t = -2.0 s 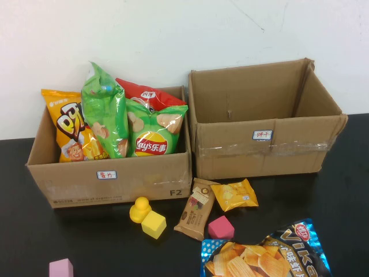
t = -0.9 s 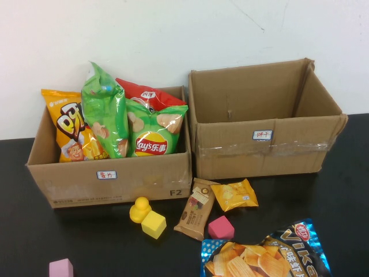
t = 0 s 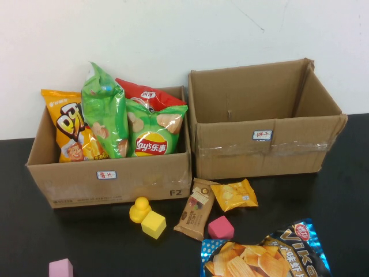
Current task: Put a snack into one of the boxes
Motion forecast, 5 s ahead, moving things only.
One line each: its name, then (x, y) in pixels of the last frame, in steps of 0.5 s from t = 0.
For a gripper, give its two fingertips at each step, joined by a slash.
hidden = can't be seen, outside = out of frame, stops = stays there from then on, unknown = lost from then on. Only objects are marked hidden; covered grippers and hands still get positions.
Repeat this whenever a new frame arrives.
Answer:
blue and black chip bag: (265, 261) (265, 261) (265, 261) (265, 261) (265, 261) (265, 261) (265, 261) (265, 261) (262, 260) (244, 208) (170, 95)
black robot gripper: outside outside outside outside outside outside (299, 249)/(300, 220) (272, 269)/(272, 239) (259, 268)/(259, 256) (245, 205)/(246, 195) (175, 95)/(174, 87)

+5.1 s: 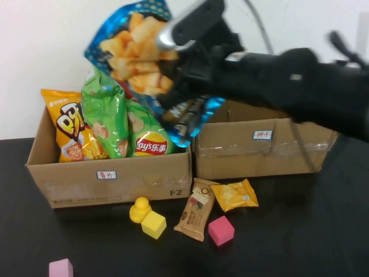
blue and black chip bag: (155, 73) (111, 100) (103, 120) (104, 136) (104, 141) stops
small yellow snack packet: (235, 195) (235, 195) (235, 195) (235, 195) (235, 195) (235, 195) (235, 195) (234, 194) (233, 192) (230, 189) (224, 186)
black robot gripper: (161, 73)/(160, 66) (114, 99)/(113, 92) (106, 126)/(107, 117) (109, 141)/(114, 131) (132, 124)/(142, 114) (215, 184)/(216, 160) (229, 220)/(237, 190) (230, 218)/(236, 185) (231, 213)/(236, 183) (230, 203)/(233, 182) (223, 193)/(225, 183)

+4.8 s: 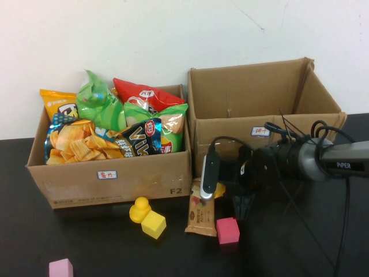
small yellow snack packet: (227, 186) (220, 185) hidden hidden hidden (229, 133) stops
black robot gripper: (227, 193)/(229, 183) (217, 192)/(219, 184) (223, 139)/(223, 128) (250, 126)/(248, 111) (309, 172)/(306, 154) outside outside outside outside outside outside

